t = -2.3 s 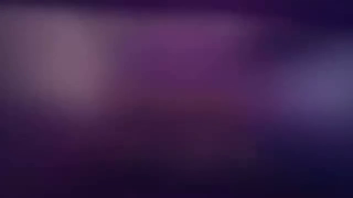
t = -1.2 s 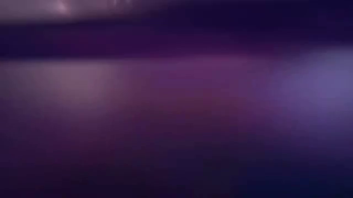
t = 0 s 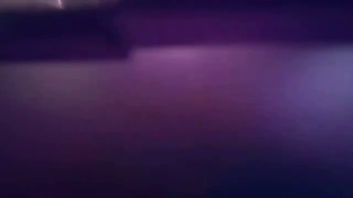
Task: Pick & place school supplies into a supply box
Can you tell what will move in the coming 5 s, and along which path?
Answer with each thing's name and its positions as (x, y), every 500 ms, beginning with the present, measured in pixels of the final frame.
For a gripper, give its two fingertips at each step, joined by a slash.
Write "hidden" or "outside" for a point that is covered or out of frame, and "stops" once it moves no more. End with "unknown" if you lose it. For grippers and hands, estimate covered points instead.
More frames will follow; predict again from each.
purple plastic supply box: (176, 99) (176, 99) (176, 99) (176, 99) (176, 99) (176, 99) (176, 99) (176, 99) (185, 101) (190, 102) (194, 107)
robot's left gripper: outside outside outside (202, 20)/outside (189, 17)/outside (177, 22)/outside outside outside outside outside (227, 5)/outside
robot's right gripper: (274, 23)/(261, 21) outside outside outside outside outside outside outside outside outside outside

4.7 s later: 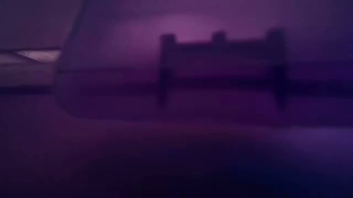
purple plastic supply box: (190, 102) (197, 110) (204, 118) (220, 122) (235, 126) (238, 127) stops
robot's left gripper: outside (219, 46)/(230, 6) (215, 93)/(229, 77) (225, 102)/(244, 92) (230, 71)/(246, 61) outside (202, 6)/outside (139, 4)/outside (114, 19)/(108, 9) (102, 32)/(96, 23) (97, 43)/(92, 35)
robot's right gripper: outside outside outside outside outside outside (347, 14)/(330, 23) (323, 32)/(311, 38) (311, 37)/(301, 42) (303, 33)/(294, 39) (304, 24)/(295, 30)

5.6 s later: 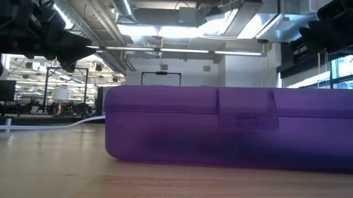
robot's right gripper: (311, 22)/(302, 28) (300, 28)/(292, 33) (282, 33)/(278, 37) (280, 36)/(276, 39) (278, 46)/(275, 49) stops

